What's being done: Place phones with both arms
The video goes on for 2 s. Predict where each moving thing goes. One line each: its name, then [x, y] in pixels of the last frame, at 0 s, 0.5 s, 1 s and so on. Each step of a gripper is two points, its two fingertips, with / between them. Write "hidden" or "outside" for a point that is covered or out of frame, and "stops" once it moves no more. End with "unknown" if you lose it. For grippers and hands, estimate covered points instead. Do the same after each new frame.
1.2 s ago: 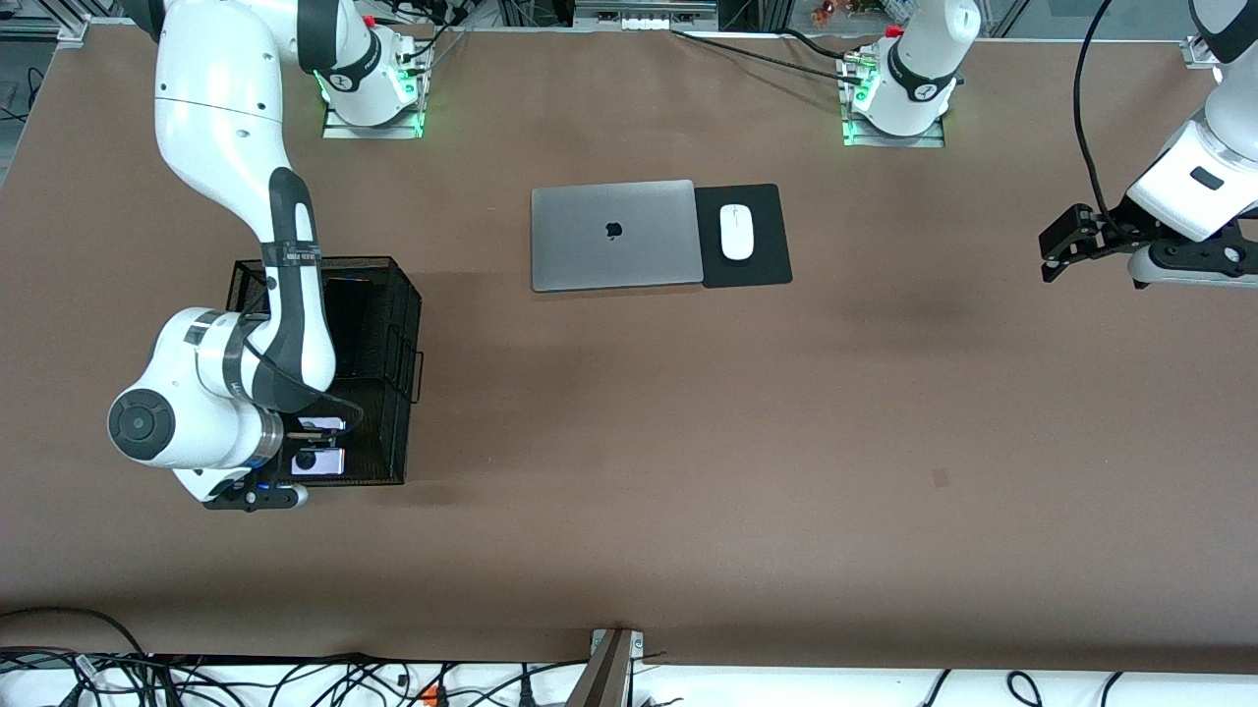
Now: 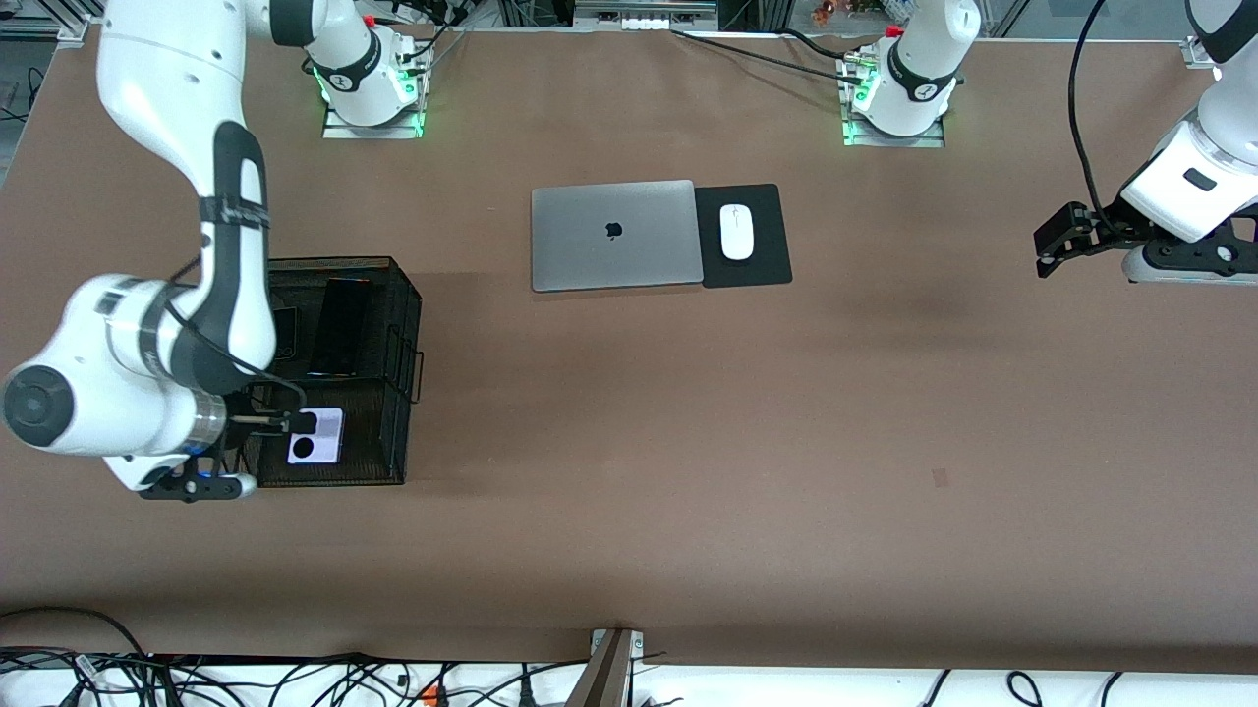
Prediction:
robot's right gripper: [252, 426]/[310, 427] [209, 391]/[277, 388] [167, 330]/[242, 329] [91, 266]/[168, 267] [60, 237]/[138, 242]

